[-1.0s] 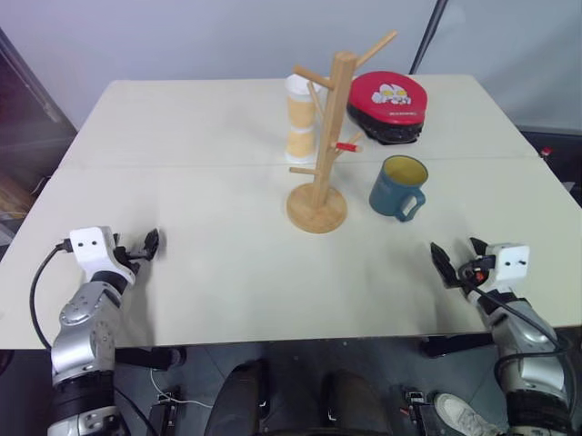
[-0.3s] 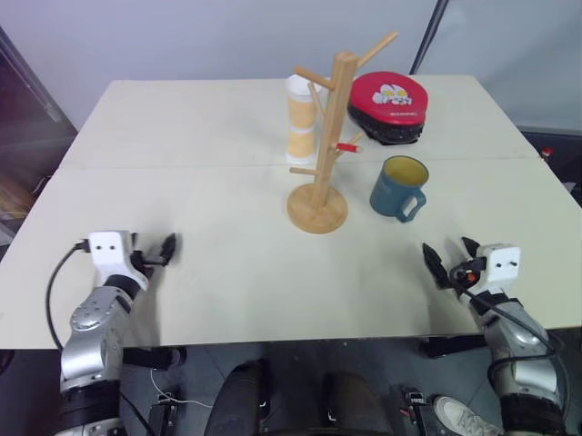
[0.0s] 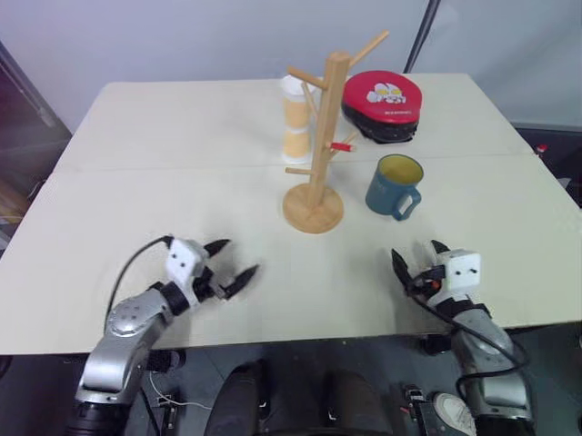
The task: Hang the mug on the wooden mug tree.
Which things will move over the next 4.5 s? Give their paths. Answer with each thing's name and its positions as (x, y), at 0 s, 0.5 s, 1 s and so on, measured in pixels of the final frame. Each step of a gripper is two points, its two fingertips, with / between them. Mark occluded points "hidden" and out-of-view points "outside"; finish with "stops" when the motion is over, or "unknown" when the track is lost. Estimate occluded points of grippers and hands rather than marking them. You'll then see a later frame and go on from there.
blue mug with yellow interior: (395, 186) (393, 184) (393, 184) (394, 184) (396, 184) (392, 196) (343, 223) (335, 206) (328, 192) (322, 179)
left gripper: (230, 240)/(258, 265) (280, 242)/(302, 279) (281, 239)/(305, 277) (285, 233)/(307, 272) (286, 229)/(309, 269) (286, 227)/(309, 267) (265, 213)/(289, 252) (264, 192)/(291, 231) (266, 177)/(295, 217) (268, 164)/(298, 205)
right gripper: (392, 249)/(432, 240) (400, 218)/(446, 217) (395, 212)/(438, 209) (402, 207)/(440, 207) (406, 203)/(427, 203) (416, 197)/(425, 195) (368, 204)/(373, 197) (359, 184)/(365, 176) (351, 167)/(356, 159) (338, 158)/(348, 138)

